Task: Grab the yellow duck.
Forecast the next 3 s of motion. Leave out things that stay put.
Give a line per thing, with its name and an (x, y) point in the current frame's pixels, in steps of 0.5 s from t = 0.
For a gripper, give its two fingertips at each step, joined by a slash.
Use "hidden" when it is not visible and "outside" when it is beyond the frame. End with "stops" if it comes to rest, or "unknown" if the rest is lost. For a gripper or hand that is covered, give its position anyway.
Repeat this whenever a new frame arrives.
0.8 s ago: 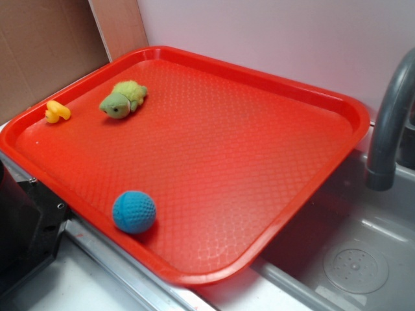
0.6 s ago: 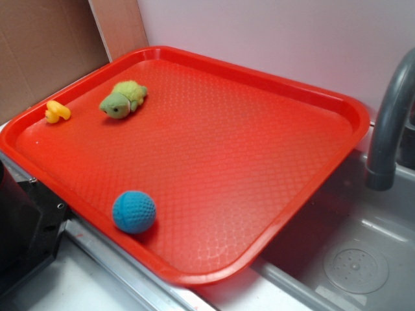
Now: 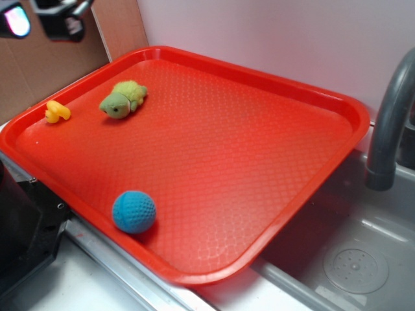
yellow rubber duck: (57, 111) (57, 111) (57, 111) (58, 111) (57, 84) (54, 51) (53, 31)
robot's right gripper: (17, 34)/(62, 37) (27, 76)/(73, 63) (20, 105)/(65, 87) (33, 117)/(74, 105) (45, 112)/(75, 105) (35, 56)/(68, 50) (61, 28)/(92, 28)

